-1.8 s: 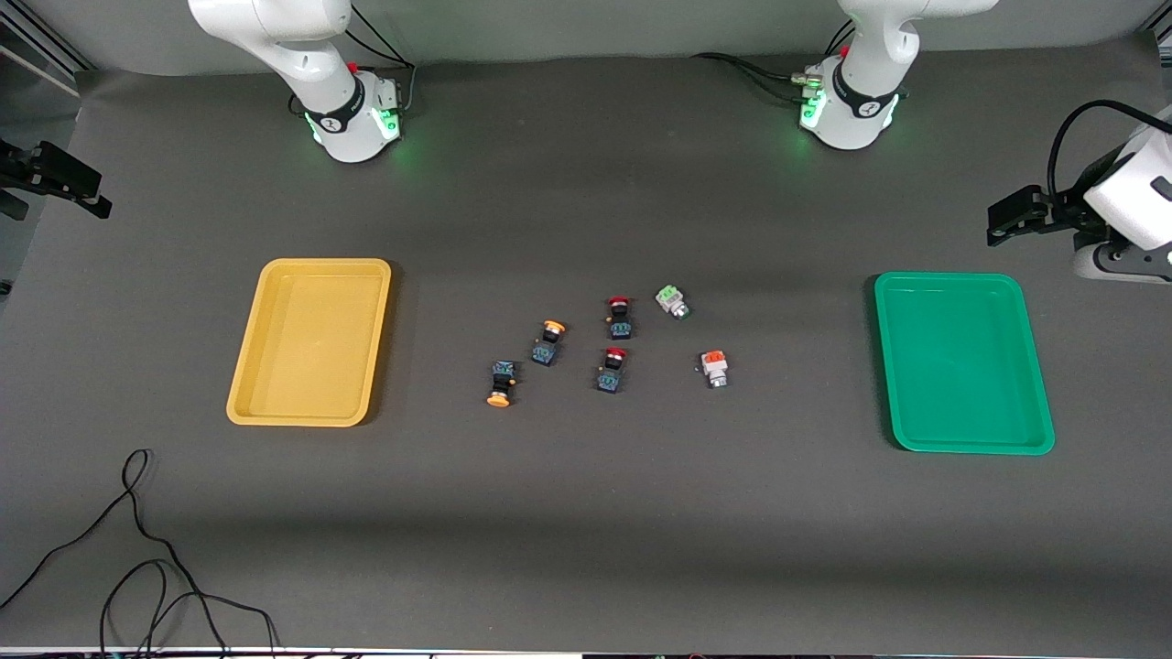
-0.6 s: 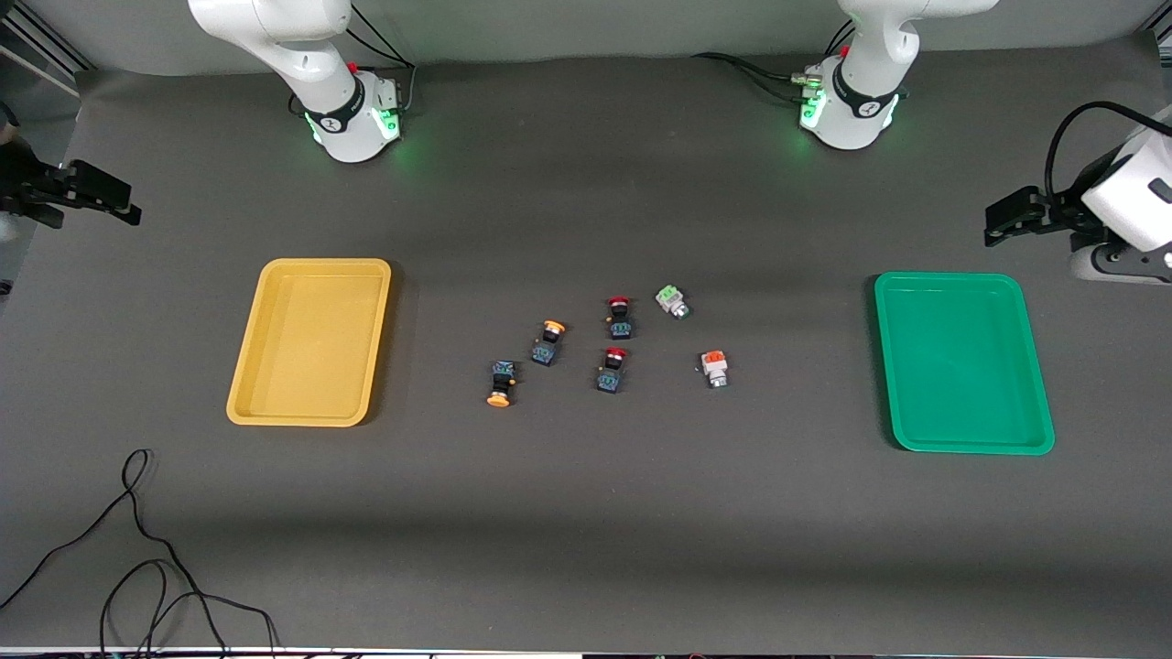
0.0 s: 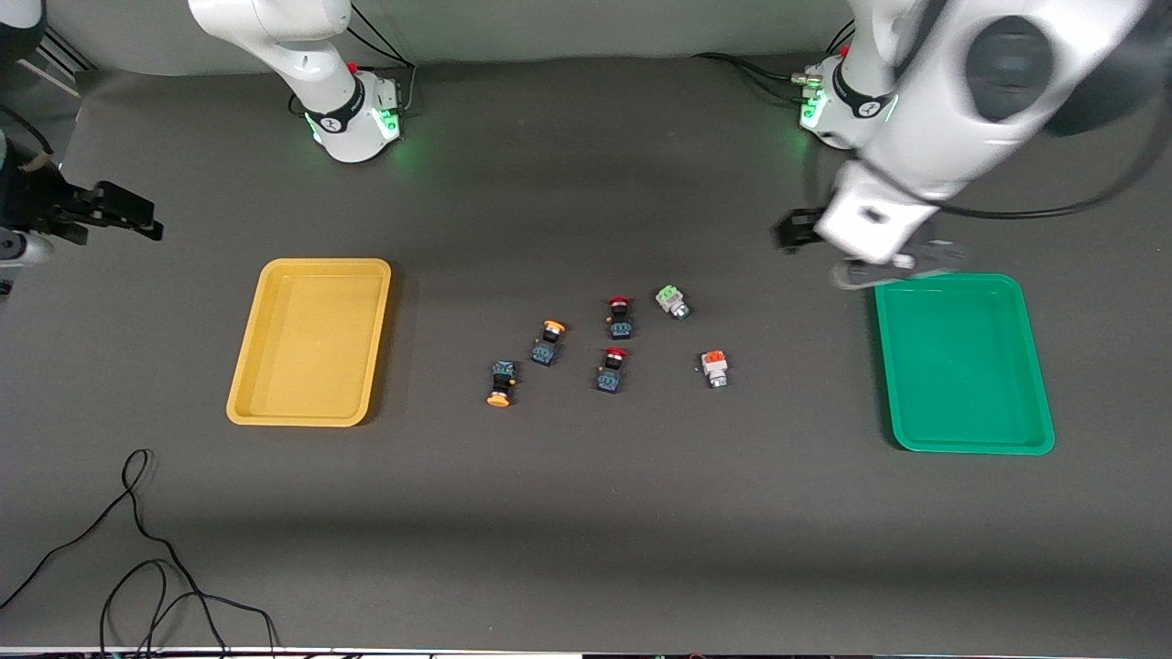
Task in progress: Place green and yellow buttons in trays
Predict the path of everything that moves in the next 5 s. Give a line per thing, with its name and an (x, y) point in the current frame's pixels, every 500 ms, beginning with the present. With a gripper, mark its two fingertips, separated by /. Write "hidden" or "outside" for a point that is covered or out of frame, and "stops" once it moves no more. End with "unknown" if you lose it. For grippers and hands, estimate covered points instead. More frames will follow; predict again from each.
yellow-capped black button: (502, 383) (502, 383) (502, 383) (502, 383) (503, 383) (507, 386) (405, 363) (316, 347) (292, 354) (321, 337) (335, 342)
white and green button: (672, 302) (672, 302) hidden hidden hidden hidden hidden hidden (990, 274) (942, 336) (934, 344)
robot's left gripper: (796, 247)/(863, 235) (669, 232)/(725, 206) (673, 284)/(720, 259) (666, 322)/(706, 299) (664, 320)/(695, 301) (670, 316)/(683, 309) (737, 307)/(753, 300) (857, 262)/(878, 260) (1010, 287)/(1031, 285) (935, 348)/(951, 348) (941, 356)/(985, 355)
robot's right gripper: (88, 237)/(157, 234) (195, 256)/(263, 258) (337, 307)/(396, 317) (441, 360)/(490, 370) (481, 374)/(525, 384) (503, 380)/(523, 384) (445, 359)/(467, 365) (294, 333)/(318, 335) (289, 346)/(310, 345) (310, 332)/(329, 330) (314, 333)/(343, 330)

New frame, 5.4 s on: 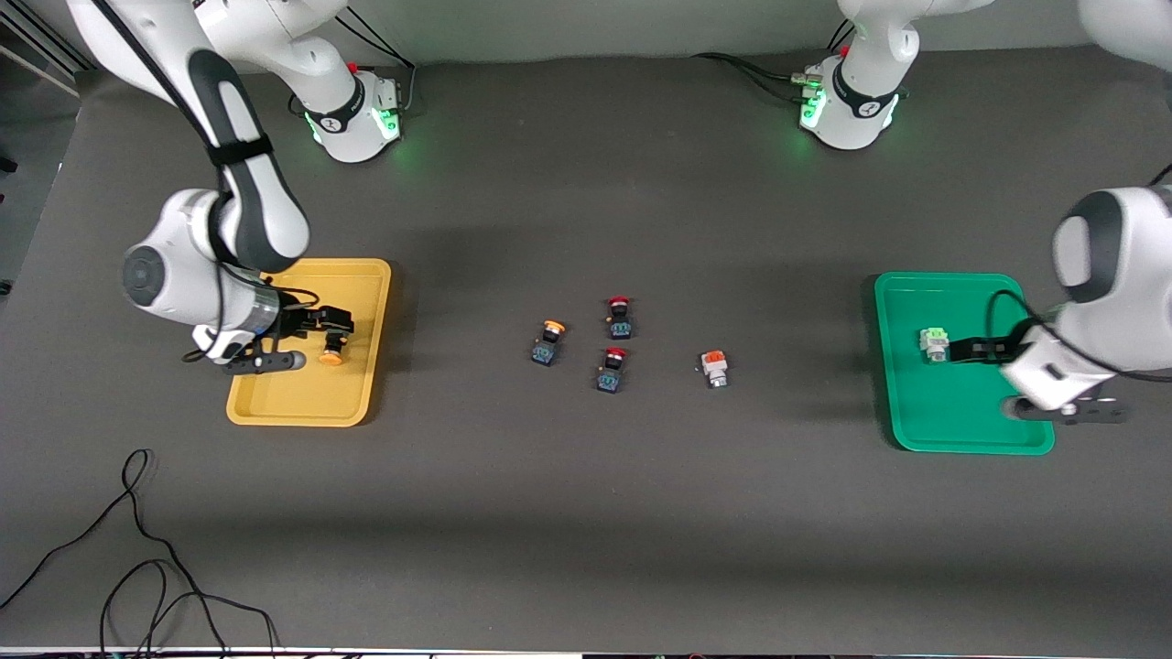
yellow-capped black button: (548, 342) (548, 342) (548, 342) (548, 342) (553, 345) (537, 345) (421, 332) (313, 326) (265, 329) (282, 336) (287, 340)
white button with orange block: (714, 368) (714, 368) hidden hidden (709, 366) (779, 342) (959, 320) (1020, 330) (993, 347) stops
robot's left gripper: (957, 357)/(1020, 358) (776, 362)/(832, 363) (700, 358)/(753, 356) (691, 375)/(736, 371) (707, 370)/(727, 367) (755, 354)/(779, 348) (956, 326)/(983, 323) (1025, 338)/(1050, 339) (984, 352)/(1015, 354) (1072, 318)/(1138, 322) (1078, 259)/(1154, 266)
robot's right gripper: (305, 333)/(349, 328) (359, 324)/(406, 331) (474, 330)/(522, 344) (515, 346)/(559, 361) (530, 345)/(562, 355) (536, 353)/(556, 359) (422, 327)/(445, 332) (254, 331)/(277, 328) (256, 334)/(278, 332) (276, 346)/(297, 341) (276, 348)/(297, 343)

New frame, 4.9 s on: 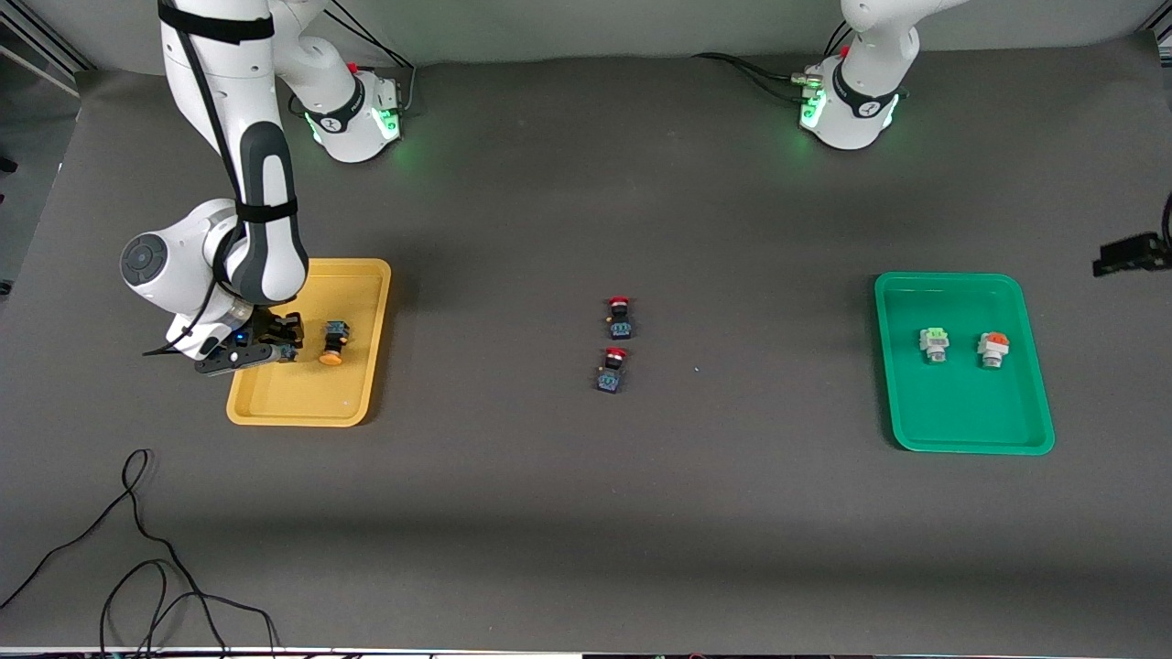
robot's left gripper: (1100, 271)/outside (988, 261)/(1064, 268) (970, 252)/(1048, 258) stops
robot's right gripper: (276, 348)/(297, 343) (267, 351)/(301, 343) (238, 365)/(283, 353) (126, 320)/(183, 308) (18, 259)/(96, 250) (19, 257)/(96, 251) (43, 270)/(117, 263) (38, 278)/(110, 268) (51, 265)/(122, 256) (66, 257)/(138, 249) (62, 250)/(133, 244)

